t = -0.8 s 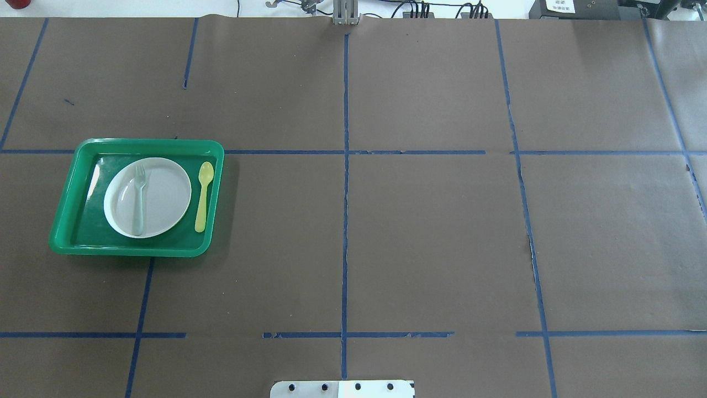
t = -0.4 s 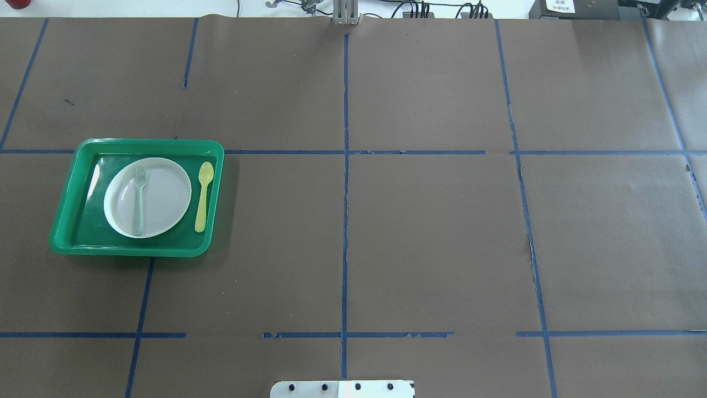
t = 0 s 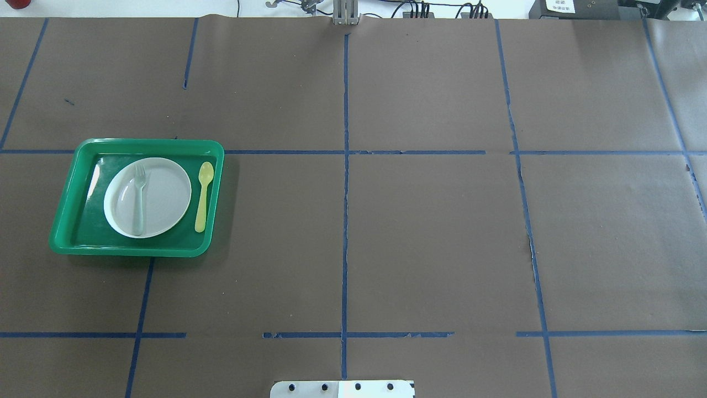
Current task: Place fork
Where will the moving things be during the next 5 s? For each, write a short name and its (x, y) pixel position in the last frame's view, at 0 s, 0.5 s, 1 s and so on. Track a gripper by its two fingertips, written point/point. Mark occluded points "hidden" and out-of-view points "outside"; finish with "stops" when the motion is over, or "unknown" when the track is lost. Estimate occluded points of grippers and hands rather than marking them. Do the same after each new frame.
pale green plastic fork: (139, 199) (139, 199) (139, 199) (139, 199) (139, 199) (139, 199) (136, 198) (115, 192) (94, 186) (83, 185) (87, 189)
robot's left gripper: outside outside (40, 165)/(82, 166) (102, 193)/(143, 189) (116, 202)/(152, 199) (128, 203)/(145, 203) (133, 203)/(140, 203) (129, 192)/(137, 191) (92, 186)/(100, 186) (76, 190)/(84, 191) (81, 191)/(89, 192)

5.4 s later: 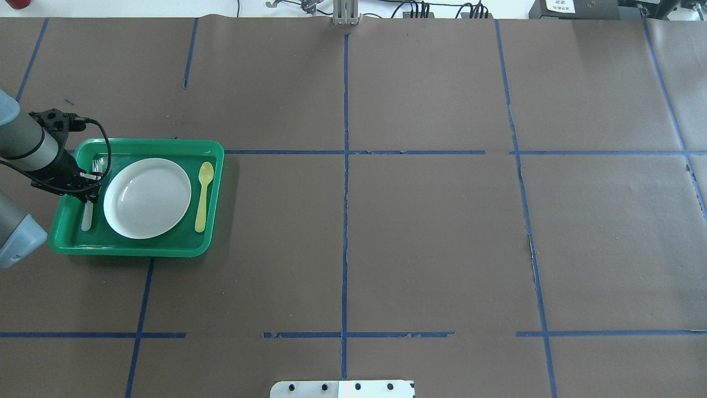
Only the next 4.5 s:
robot's left gripper: (86, 198)/(93, 198) (81, 196)/(98, 196) (34, 153)/(56, 154) outside outside outside outside outside outside outside

